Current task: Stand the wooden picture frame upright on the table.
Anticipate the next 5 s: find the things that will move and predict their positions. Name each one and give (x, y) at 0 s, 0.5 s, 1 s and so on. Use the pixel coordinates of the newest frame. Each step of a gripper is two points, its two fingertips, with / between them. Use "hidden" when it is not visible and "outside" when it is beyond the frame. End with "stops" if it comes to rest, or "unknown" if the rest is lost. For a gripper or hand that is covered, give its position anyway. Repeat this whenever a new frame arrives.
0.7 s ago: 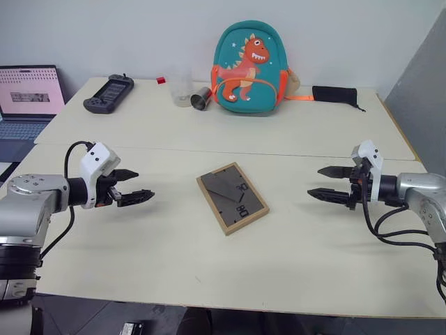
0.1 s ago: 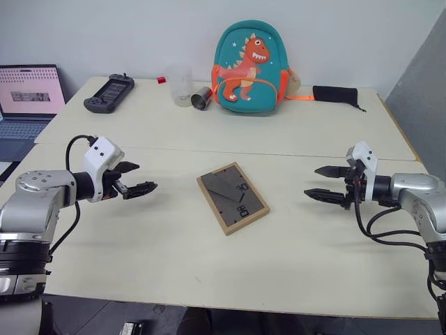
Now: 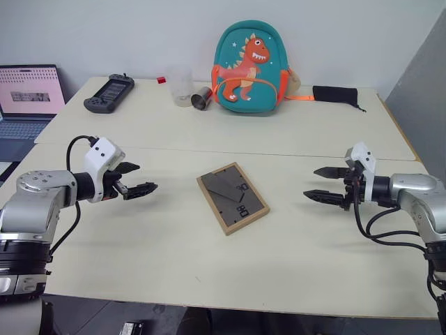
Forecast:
wooden picture frame: (233, 198) (234, 197) (235, 197) (234, 197) (229, 199) (226, 199) (226, 198) (226, 197) (223, 197) (225, 185) (226, 169)
left gripper: (140, 167)/(158, 186) (154, 175)/(161, 185) (180, 181)/(182, 185) (205, 180)/(206, 182) (196, 181)/(198, 184) (193, 191)/(197, 193) (207, 204)/(212, 201) (220, 217)/(226, 210) (216, 218)/(220, 213) (216, 208)/(220, 204) (218, 193)/(222, 191)
right gripper: (313, 172)/(303, 193) (301, 180)/(297, 190) (282, 190)/(280, 193) (264, 202)/(262, 205) (272, 201)/(271, 204) (274, 199)/(272, 201) (262, 202)/(261, 204) (250, 204)/(249, 207) (249, 206)/(247, 208) (262, 204)/(261, 207) (256, 170)/(249, 180)

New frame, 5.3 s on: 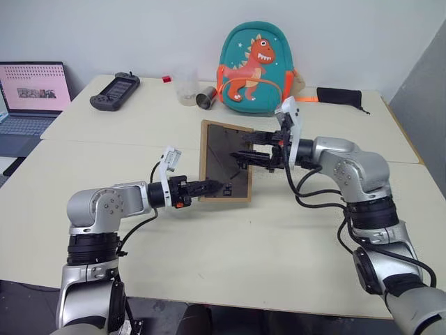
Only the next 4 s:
wooden picture frame: (226, 162) (226, 161) (228, 163) (235, 174) (238, 179) (240, 181) (244, 179) (249, 128) (238, 154)
left gripper: (220, 186)/(224, 185) (220, 186)/(224, 184) (219, 186)/(223, 185) (223, 196)/(227, 193) (226, 200)/(231, 197) (229, 202)/(233, 199) (210, 191)/(217, 184) (176, 166)/(196, 178) (174, 166)/(196, 181)
right gripper: (241, 137)/(229, 154) (227, 143)/(212, 162) (258, 162)/(248, 184) (284, 144)/(277, 174) (254, 143)/(252, 175) (250, 163)/(252, 176) (256, 162)/(257, 174) (252, 146)/(247, 151) (244, 169)/(239, 173)

